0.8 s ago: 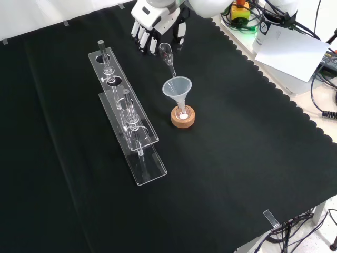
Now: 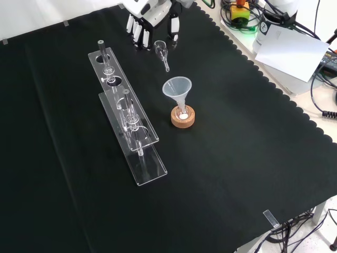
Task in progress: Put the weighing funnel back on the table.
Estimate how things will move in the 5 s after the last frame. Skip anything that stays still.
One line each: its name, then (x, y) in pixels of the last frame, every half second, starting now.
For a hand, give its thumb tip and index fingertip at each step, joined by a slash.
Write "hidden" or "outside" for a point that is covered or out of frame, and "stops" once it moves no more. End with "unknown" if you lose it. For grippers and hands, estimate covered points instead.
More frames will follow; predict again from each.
glass weighing funnel: (162, 53) (158, 52) (155, 52) (153, 57) (153, 65) (154, 69) (153, 72) (152, 73) (152, 75) stops
robot hand: (174, 47)/(147, 51) (170, 46)/(143, 49) (166, 46)/(140, 48) (165, 52)/(140, 54) (164, 60)/(140, 62) (165, 65)/(141, 67) (164, 67)/(141, 69) (162, 69)/(140, 71) (162, 71)/(140, 74) (163, 72)/(140, 75) (163, 71)/(137, 75)

